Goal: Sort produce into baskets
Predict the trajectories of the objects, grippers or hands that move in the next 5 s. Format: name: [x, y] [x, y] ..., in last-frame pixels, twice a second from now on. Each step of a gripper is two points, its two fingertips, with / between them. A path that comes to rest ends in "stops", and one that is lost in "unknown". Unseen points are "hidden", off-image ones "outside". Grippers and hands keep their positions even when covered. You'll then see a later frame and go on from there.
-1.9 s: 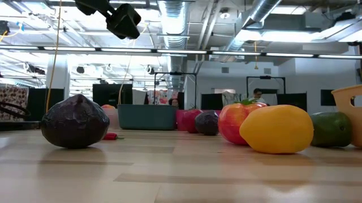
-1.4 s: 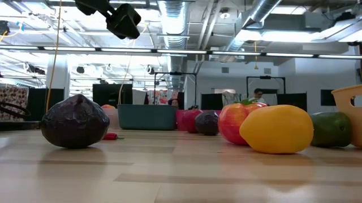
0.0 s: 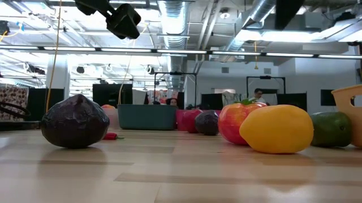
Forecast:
yellow lemon: [277, 129] [277, 129] [277, 129] [276, 129] [276, 127] [290, 108] [329, 44] hidden hidden hidden hidden
red tomato: [246, 123] [246, 123] [246, 123] [243, 123] [238, 123] stops
robot's right gripper: [292, 0]/[277, 34] [263, 99]/[252, 95] [282, 98]/[266, 98] [290, 124]/[271, 116] [279, 130]/[266, 123] [286, 111]/[273, 108] outside/[354, 35] outside outside stops

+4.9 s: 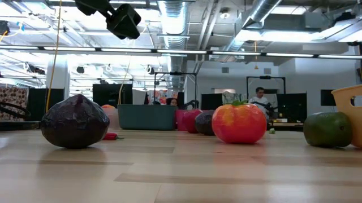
red chili pepper: hidden hidden hidden hidden hidden hidden hidden hidden [137, 87] [174, 64] [169, 67]
robot's left gripper: [137, 35]/[110, 11] [137, 31]/[107, 9] [114, 54]/[94, 45] [95, 91]/[79, 89] [88, 113]/[73, 114] [84, 136]/[68, 141] [78, 137]/[72, 138] [96, 124]/[96, 124] [165, 73]/[165, 73] [183, 57]/[184, 57] [178, 58]/[178, 58]
robot's right gripper: outside outside outside outside/[336, 31] [338, 26]/[300, 42] [336, 26]/[298, 42] [336, 26]/[298, 42] [336, 26]/[298, 42] [310, 14]/[278, 28] [264, 13]/[262, 12] [250, 45]/[256, 44]

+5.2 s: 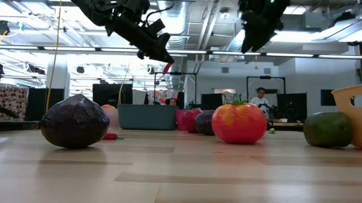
red chili pepper: [167, 68] [158, 74] hidden hidden hidden hidden hidden hidden hidden hidden hidden
robot's left gripper: [173, 62]/[173, 62] [162, 70]/[162, 70] [158, 73]/[162, 73] stops
robot's right gripper: [241, 53]/[252, 51] [240, 78]/[251, 72] [244, 85]/[259, 80] [255, 99]/[275, 96] [263, 109]/[287, 107] [265, 123]/[289, 123] [266, 129]/[286, 131] [262, 127]/[282, 129] [262, 125]/[281, 127] [261, 134]/[281, 135] [265, 133]/[274, 134]

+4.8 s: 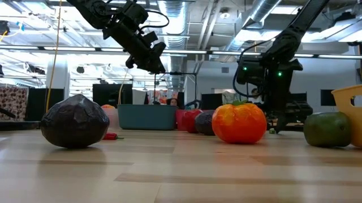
small green vegetable: [272, 131] [269, 125] [242, 95] [204, 65] [171, 72] hidden hidden hidden hidden hidden hidden
robot's left gripper: [159, 73]/[164, 72] [159, 73]/[164, 72] [159, 73]/[164, 72] [161, 72]/[165, 72] [155, 59]/[157, 58] [132, 63]/[131, 61] [129, 55]/[125, 50] [124, 56]/[115, 47] [113, 90]/[96, 83] [105, 118]/[87, 114] [110, 118]/[94, 117]
robot's right gripper: [262, 133]/[277, 134] [267, 132]/[272, 133] [247, 103]/[252, 105] [202, 61]/[204, 64] [170, 67]/[173, 70] [149, 80]/[154, 85] [153, 70]/[161, 76] [172, 46]/[178, 51] [187, 27]/[191, 35] [192, 11]/[193, 23] outside/[194, 11]

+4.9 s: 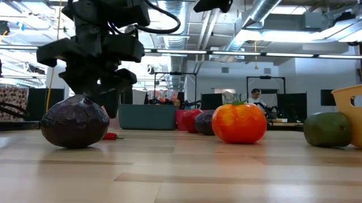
red chili pepper: [107, 136] [107, 136] [107, 136] [109, 135] [114, 124] [135, 112] [150, 97] hidden hidden hidden hidden
robot's left gripper: [113, 118]/[97, 117] [107, 125]/[90, 127] [98, 141]/[85, 144] [100, 137]/[95, 138] [108, 126]/[105, 127] [127, 116]/[125, 116] [151, 95]/[150, 96] [144, 92]/[144, 94] stops
robot's right gripper: outside/[194, 13] outside/[195, 10] outside/[196, 12] outside/[196, 12] outside/[197, 12] [200, 0]/[198, 14] [200, 0]/[198, 14] outside/[198, 14] outside/[198, 14] [204, 3]/[202, 19] outside/[203, 24]

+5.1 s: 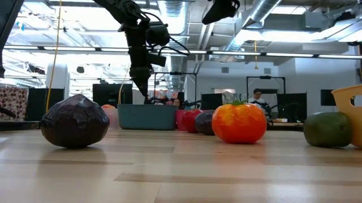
dark purple fruit: [208, 123] [208, 123] [208, 123] [208, 123] [208, 123] [206, 123] [200, 115] [183, 88] [161, 50] [145, 33] [139, 23]
robot's left gripper: [146, 92]/[145, 96] [146, 92]/[145, 96] [145, 86]/[144, 90] [143, 73]/[143, 76] [144, 72]/[144, 75] [144, 72]/[144, 75] [144, 72]/[143, 75] [140, 50]/[139, 50] [131, 36]/[121, 28] [130, 33]/[120, 31] [133, 22]/[124, 20]
robot's right gripper: [206, 0]/[203, 24] outside/[203, 22] [205, 44]/[217, 52] [202, 96]/[215, 93] [199, 107]/[213, 104] [205, 137]/[217, 128] [204, 134]/[214, 127] [183, 102]/[192, 99] [159, 51]/[164, 65] [140, 23]/[146, 51] [135, 7]/[142, 41]

